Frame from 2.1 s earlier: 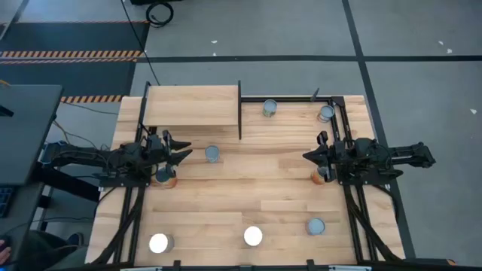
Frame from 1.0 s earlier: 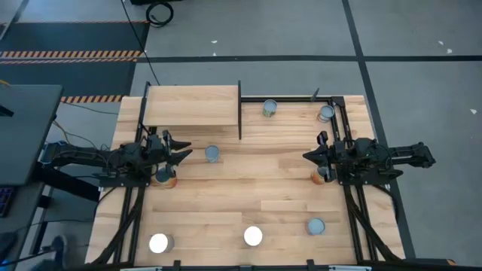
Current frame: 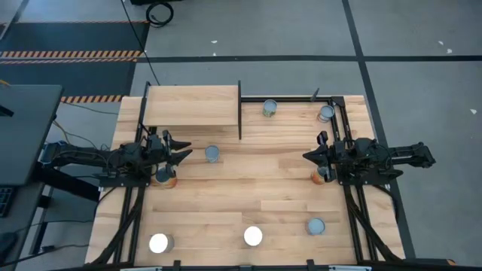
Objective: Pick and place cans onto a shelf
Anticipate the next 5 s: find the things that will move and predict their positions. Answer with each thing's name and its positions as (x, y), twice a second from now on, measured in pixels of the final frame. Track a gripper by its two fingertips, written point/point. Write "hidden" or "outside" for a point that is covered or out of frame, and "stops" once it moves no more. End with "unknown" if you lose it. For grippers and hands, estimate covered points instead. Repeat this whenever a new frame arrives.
orange-labelled can: (166, 178) (166, 178) (166, 178) (166, 178) (166, 178) (166, 178) (166, 178) (166, 178) hidden hidden (172, 123)
robot's left gripper: (192, 144)/(193, 150) (192, 144)/(193, 150) (192, 144)/(193, 150) (192, 144)/(193, 150) (193, 152)/(193, 159) (172, 157)/(175, 164) (153, 168)/(160, 183) (154, 166)/(157, 183) (168, 169)/(169, 186) (169, 169)/(172, 183) (169, 122)/(178, 135)

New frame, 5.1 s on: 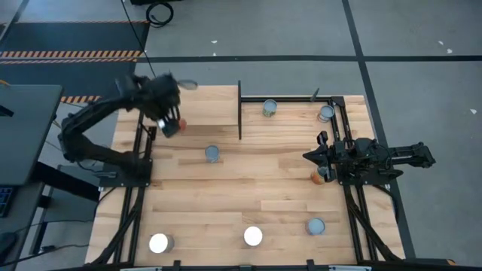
orange-labelled can: (172, 123) (154, 110) (152, 107) (158, 104) (160, 95) (160, 93) stops
robot's left gripper: (165, 112)/(175, 124) (149, 101)/(160, 110) (147, 98)/(158, 108) (152, 98)/(165, 104) (155, 85)/(169, 91) (152, 84)/(167, 89) (152, 84)/(167, 90) (151, 83)/(168, 88) (146, 72)/(165, 77) (182, 65)/(195, 76) (215, 104)/(222, 124)
robot's right gripper: (303, 155)/(303, 154) (303, 155)/(303, 154) (304, 152)/(303, 151) (308, 148)/(308, 148) (310, 146)/(310, 146) (309, 147)/(309, 147) (308, 148)/(308, 147) (308, 148)/(308, 147) (308, 148)/(308, 147) (303, 140)/(303, 140) (306, 153)/(307, 151)

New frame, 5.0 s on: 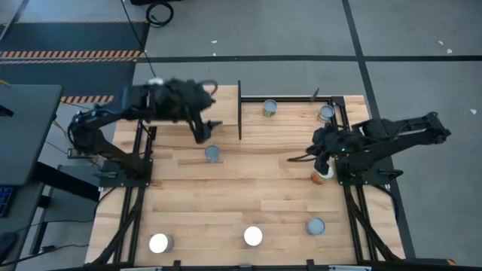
orange-labelled can: (322, 174) (322, 174) (322, 174) (307, 173) (283, 172) hidden (224, 192) stops
robot's left gripper: (215, 104)/(222, 124) (222, 159)/(223, 179) (209, 189)/(207, 210) (183, 189)/(182, 209) (177, 186)/(176, 206) (172, 183)/(170, 203) (187, 177)/(186, 197) (209, 184)/(207, 203) (214, 179)/(214, 197) (223, 184)/(222, 201) (227, 184)/(226, 201)
robot's right gripper: (306, 153)/(307, 151) (312, 172)/(318, 168) (314, 177)/(320, 174) (314, 172)/(315, 172) (256, 178)/(256, 178) (233, 193)/(233, 193) (232, 196)/(228, 194) (269, 203)/(265, 192) (277, 206)/(276, 194) stops

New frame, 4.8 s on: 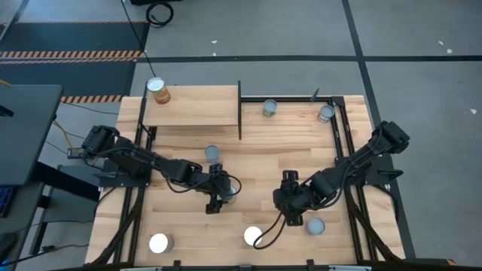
orange-labelled can: (227, 193) (225, 191) (187, 136) (156, 112) stops
robot's left gripper: (228, 184)/(228, 202) (227, 183)/(227, 198) (182, 128)/(189, 144) (145, 105)/(160, 113) (143, 103)/(158, 107) (144, 104)/(161, 106) (145, 104)/(162, 106) (144, 105)/(161, 107) (146, 106)/(162, 108) (146, 108)/(163, 110) (141, 113)/(158, 115)
robot's right gripper: (280, 208)/(279, 193) (279, 208)/(278, 193) (274, 202)/(274, 188) (270, 196)/(270, 182) (271, 198)/(271, 184) (272, 199)/(271, 185) (271, 200)/(270, 186) (272, 203)/(271, 188) (272, 203)/(271, 188) (273, 204)/(271, 189) (268, 202)/(267, 187)

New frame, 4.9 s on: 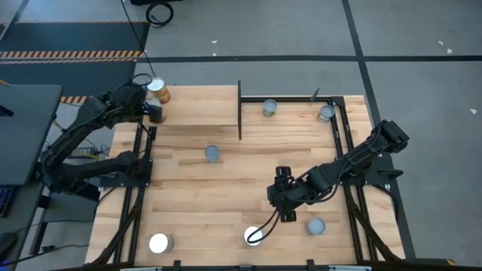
robot's left gripper: (140, 110)/(157, 113) (161, 121)/(168, 131) (183, 147)/(180, 165) (178, 157)/(174, 174) (172, 163)/(169, 180) (172, 163)/(169, 180) (172, 163)/(169, 180) (173, 163)/(170, 180) (173, 163)/(170, 180) (173, 163)/(170, 180) (175, 159)/(173, 176)
robot's right gripper: (272, 204)/(271, 189) (240, 180)/(240, 166) (228, 161)/(228, 152) (239, 154)/(241, 148) (242, 147)/(243, 141) (240, 149)/(242, 142) (238, 135)/(243, 131) (231, 133)/(236, 129) (230, 136)/(234, 133) (236, 188)/(236, 178) (252, 241)/(246, 226)

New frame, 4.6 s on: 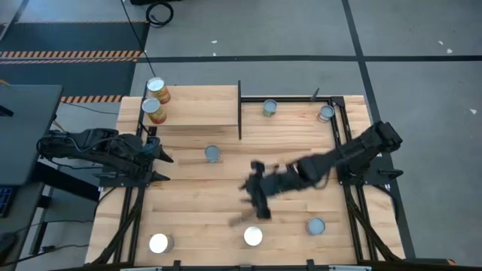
can with shiny lid: (253, 236) (253, 236) (253, 236) (253, 235) (254, 231) (247, 212) (232, 172) (216, 131) (213, 111) (218, 105) (223, 100)
robot's left gripper: (173, 163)/(170, 180) (176, 158)/(174, 176) (180, 157)/(177, 174) (180, 157)/(177, 174) (180, 157)/(177, 174) (180, 155)/(178, 172) (180, 151)/(179, 169) (184, 146)/(181, 166) stops
robot's right gripper: (240, 201)/(239, 190) (255, 246)/(248, 230) (257, 247)/(245, 229) (252, 245)/(241, 226) (262, 236)/(248, 221) (259, 237)/(244, 226) (249, 231)/(237, 218) (202, 136)/(206, 119) (201, 114)/(208, 100) (205, 105)/(215, 91) (211, 96)/(221, 82)

